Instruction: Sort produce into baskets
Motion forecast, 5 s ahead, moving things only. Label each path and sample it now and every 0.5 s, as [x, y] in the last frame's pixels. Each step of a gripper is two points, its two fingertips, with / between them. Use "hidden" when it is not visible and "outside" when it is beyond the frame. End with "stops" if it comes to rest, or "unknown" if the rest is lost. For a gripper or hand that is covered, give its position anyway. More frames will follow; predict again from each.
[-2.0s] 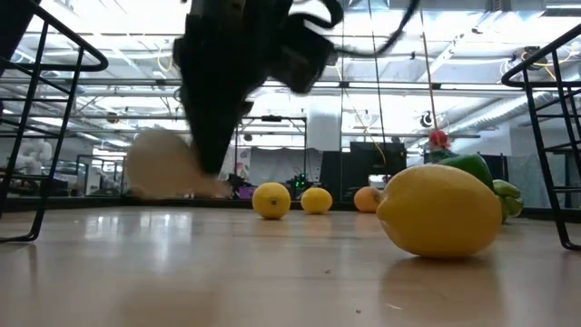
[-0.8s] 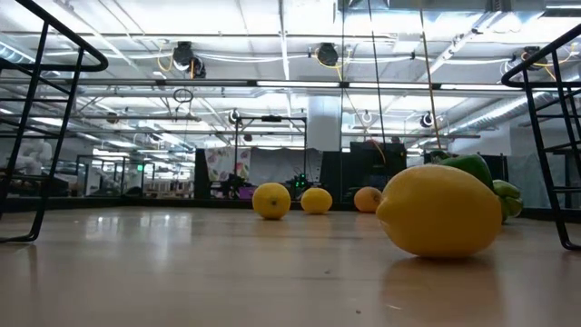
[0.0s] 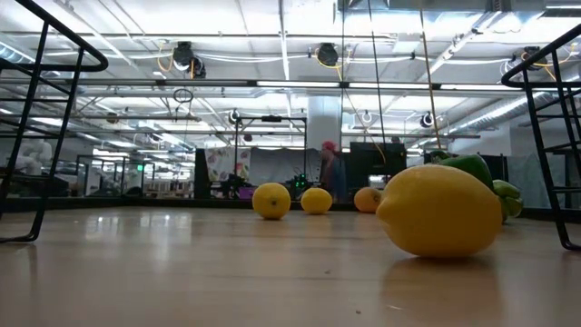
robot's left gripper: outside outside outside outside [203, 18]/[218, 16] [241, 22]/[249, 23] [245, 11]/[249, 7] stops
robot's right gripper: outside outside outside outside [409, 42]/[403, 33] [406, 91]/[405, 88] [446, 150]/[441, 146] [463, 165]/[456, 162] [461, 166]/[456, 163] [462, 173]/[457, 170] [466, 173]/[462, 170]

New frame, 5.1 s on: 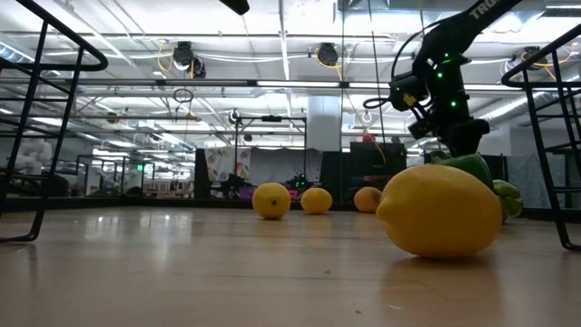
robot's left gripper: [245, 12]/[247, 11] [245, 12]/[247, 11] [246, 15]/[248, 15] [274, 34]/[283, 37] [290, 60]/[301, 59] [287, 62]/[296, 62] [287, 64]/[295, 63] [290, 60]/[298, 58] [295, 40]/[302, 35] [294, 36]/[301, 31] [294, 26]/[298, 20]
robot's right gripper: [466, 173]/[462, 170] [471, 176]/[468, 174] [474, 179]/[474, 179] [456, 178]/[455, 178] [396, 167]/[397, 165] [394, 178]/[394, 178] [403, 180]/[403, 180] [397, 177]/[397, 177] [380, 163]/[382, 162] [372, 188]/[373, 188] [389, 173]/[390, 173]

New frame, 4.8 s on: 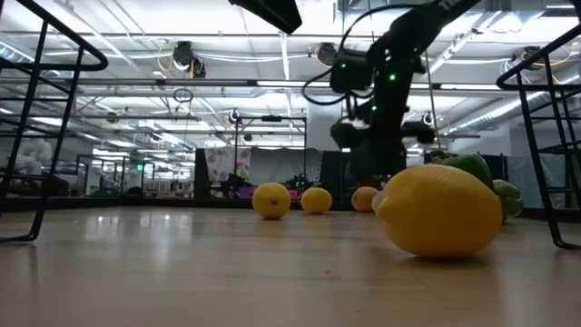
robot's left gripper: [294, 30]/[299, 24] [294, 25]/[298, 20] [295, 24]/[298, 19] [295, 24]/[298, 19] [299, 20]/[303, 15] [299, 21]/[302, 16] [298, 21]/[302, 16] [298, 21]/[301, 16] [297, 14]/[298, 7] stops
robot's right gripper: [373, 174]/[374, 174] [388, 181]/[389, 180] [388, 183]/[389, 183] [390, 162]/[391, 162] [404, 174]/[405, 173] [400, 186]/[401, 185] [398, 183]/[399, 182] [427, 139]/[430, 138] [439, 173]/[448, 167] [443, 190]/[450, 180] [442, 190]/[447, 180]

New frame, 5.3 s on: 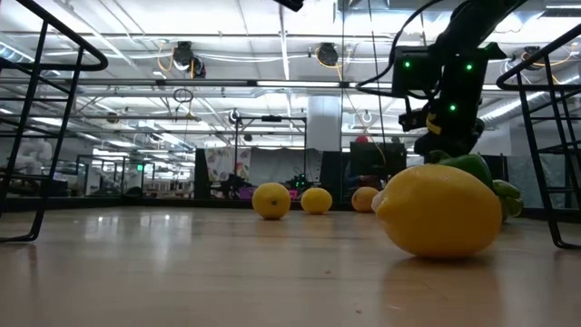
robot's left gripper: [301, 7]/[303, 1] [302, 7]/outside [302, 6]/outside [303, 5]/outside [303, 7]/[305, 3] [304, 22]/[308, 19] [304, 28]/[310, 26] stops
robot's right gripper: [438, 189]/[447, 179] [434, 188]/[445, 179] [432, 196]/[443, 188] [435, 188]/[448, 179] [423, 191]/[438, 183] [421, 193]/[436, 187] [421, 193]/[435, 188] [423, 193]/[432, 189] [432, 193]/[437, 189] [428, 186]/[429, 181] [427, 196]/[429, 191]

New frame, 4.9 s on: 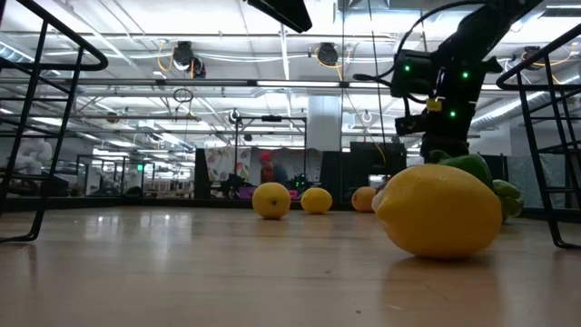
purple eggplant: [414, 196] [411, 196] [405, 195] [401, 195] [397, 195] [403, 163] [415, 108] [427, 54] hidden hidden hidden
robot's left gripper: [304, 29]/[310, 27] [305, 28]/[311, 26] [305, 29]/[310, 27] [305, 29]/[310, 27] [294, 40]/[297, 38] [290, 42]/[292, 41] [290, 43]/[292, 41] [290, 42]/[293, 40] [289, 40]/[293, 37] stops
robot's right gripper: [429, 195]/[430, 189] [427, 198]/[427, 192] [419, 206]/[418, 201] [408, 200]/[408, 200] [408, 203]/[408, 203] [409, 193]/[409, 193] [412, 160]/[412, 160] [445, 100]/[445, 100] outside outside outside

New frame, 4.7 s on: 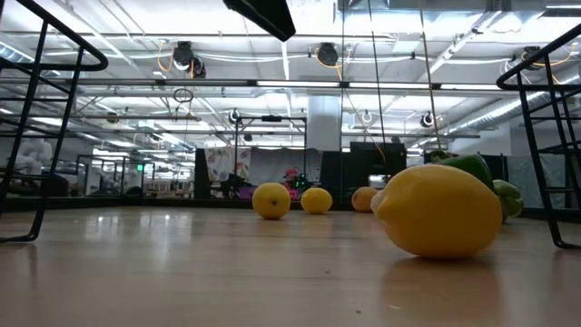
robot's left gripper: [288, 39]/[293, 34] [287, 35]/[293, 29] [295, 19]/[302, 10] [296, 19]/[302, 10] [293, 14]/[298, 1] [292, 10]/outside [290, 9]/outside [281, 26]/[288, 25] [287, 26]/[298, 16] [290, 47]/[298, 42] [270, 63]/[270, 58]
robot's right gripper: outside outside outside outside outside outside [429, 4]/[428, 4] [387, 43]/[387, 42] [401, 45]/[401, 44] [405, 78]/[405, 78] [387, 108]/[388, 108]

